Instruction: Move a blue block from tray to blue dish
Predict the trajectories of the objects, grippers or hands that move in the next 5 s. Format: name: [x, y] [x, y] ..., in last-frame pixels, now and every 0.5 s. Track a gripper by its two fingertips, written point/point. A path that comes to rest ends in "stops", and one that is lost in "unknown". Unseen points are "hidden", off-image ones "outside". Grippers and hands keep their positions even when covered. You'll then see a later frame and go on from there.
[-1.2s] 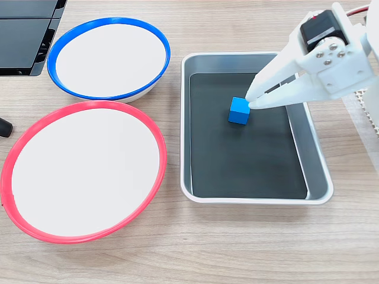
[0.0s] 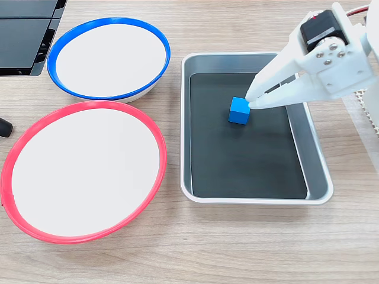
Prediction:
blue block: [239, 111] [239, 111] [239, 111] [239, 111] [240, 109] [238, 102] [211, 88] [155, 75] [117, 68] [110, 70] [110, 70]
white robot gripper: [250, 106]/[247, 99] [247, 46]/[243, 41] [253, 68]/[251, 63] [244, 95]/[244, 86] [238, 113]/[239, 100] [237, 114]/[239, 100] [207, 98]/[212, 86] [149, 83]/[157, 72] [108, 72]/[120, 63] [98, 70]/[114, 63] outside

